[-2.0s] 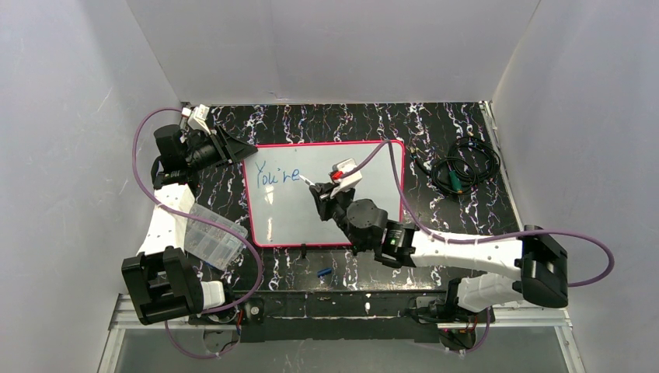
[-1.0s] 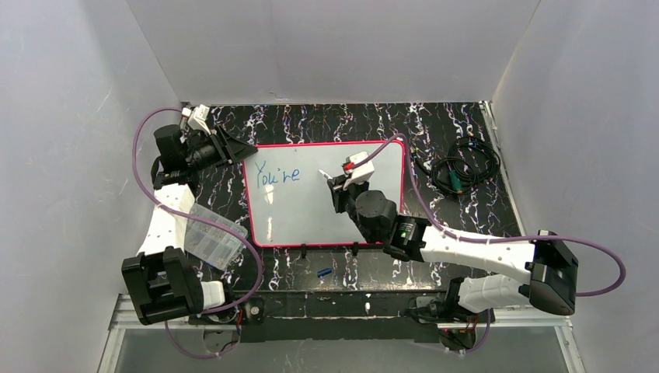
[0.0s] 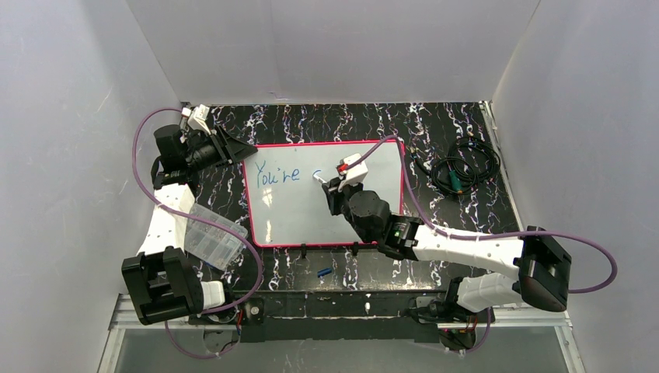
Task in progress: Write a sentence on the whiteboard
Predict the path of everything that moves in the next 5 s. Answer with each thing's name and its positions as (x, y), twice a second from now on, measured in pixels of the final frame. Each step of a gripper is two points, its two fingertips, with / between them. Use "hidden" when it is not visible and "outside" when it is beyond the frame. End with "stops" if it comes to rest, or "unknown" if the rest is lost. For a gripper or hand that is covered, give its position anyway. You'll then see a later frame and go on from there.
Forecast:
white marker: (324, 183) (328, 185) (329, 184) (330, 182) (330, 187) (331, 183) (334, 182) (336, 187) (340, 187) stops
robot's right gripper: (325, 183)/(328, 182) (329, 186)/(332, 185) (333, 176)/(336, 175) (334, 173)/(337, 172) (331, 187)/(333, 186) (332, 184)/(334, 183) (336, 181)/(339, 180) (337, 188)/(340, 187) (341, 186)/(344, 185) (342, 185)/(344, 184) (347, 185)/(349, 184)

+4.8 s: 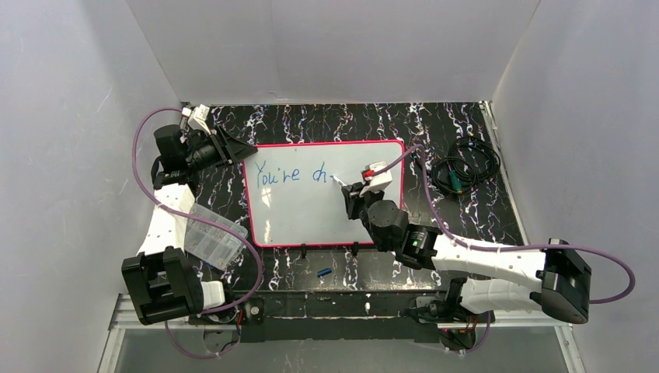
white marker: (342, 184) (342, 182) (341, 183) (343, 187) (347, 181) (346, 179) (348, 183) (352, 190) (354, 186) stops
robot's right gripper: (345, 185)/(347, 185) (345, 182)/(347, 181) (340, 184)/(343, 183) (343, 187)/(346, 186) (348, 181)/(351, 180) (345, 180)/(348, 179) (353, 183)/(356, 183) (354, 191)/(356, 190) (355, 184)/(357, 183) stops

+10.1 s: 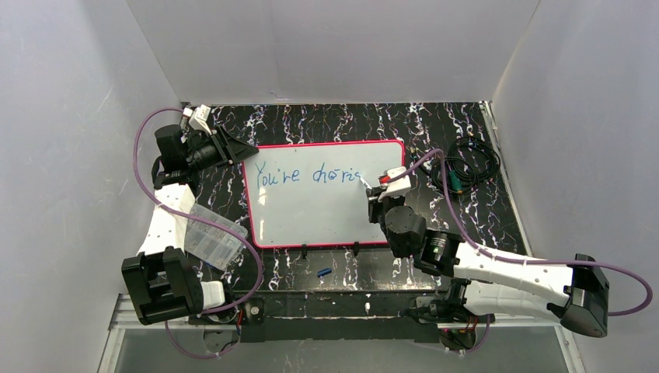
white marker: (369, 188) (364, 188) (369, 182) (372, 182) (371, 187) (372, 188) (374, 187) (376, 189) (380, 188) stops
robot's right gripper: (369, 188)/(372, 187) (363, 188)/(365, 187) (370, 179)/(373, 179) (372, 183)/(375, 182) (370, 189)/(373, 188) (371, 188)/(373, 188) (376, 187)/(378, 186) (374, 190)/(377, 190) (380, 189)/(383, 188) stops

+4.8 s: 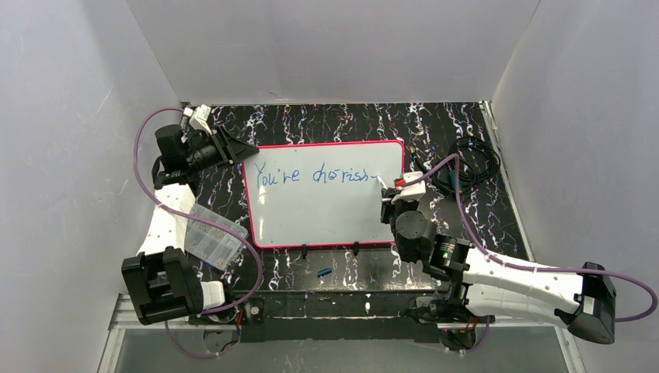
white marker: (384, 186) (381, 185) (381, 189) (386, 189) (387, 186) (384, 187) (387, 186) (391, 176) (392, 174) (392, 181) (393, 187)
robot's right gripper: (385, 188)/(387, 187) (381, 185)/(384, 185) (380, 190)/(383, 190) (387, 189)/(390, 189) (387, 186)/(390, 186) (385, 189)/(388, 188) (388, 188)/(391, 187) (394, 171)/(397, 171) (392, 173)/(395, 172) (391, 180)/(394, 180) (393, 186)/(396, 186)

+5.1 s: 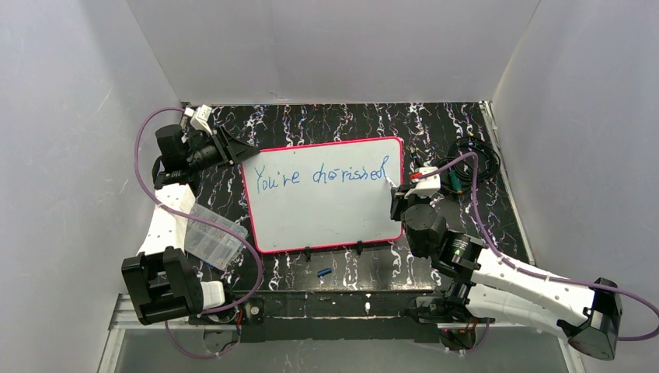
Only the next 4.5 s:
white marker: (394, 188) (374, 191) (355, 197) (336, 212) (336, 215) (337, 215) (337, 212) (336, 216) stops
robot's right gripper: (395, 187)/(397, 187) (391, 185)/(394, 184) (351, 200)/(354, 199) (331, 216)/(334, 214) (334, 216)/(337, 215) (338, 216)/(340, 215) (336, 212)/(338, 211) (336, 216)/(338, 215) (337, 224)/(340, 223) (338, 218)/(340, 216)

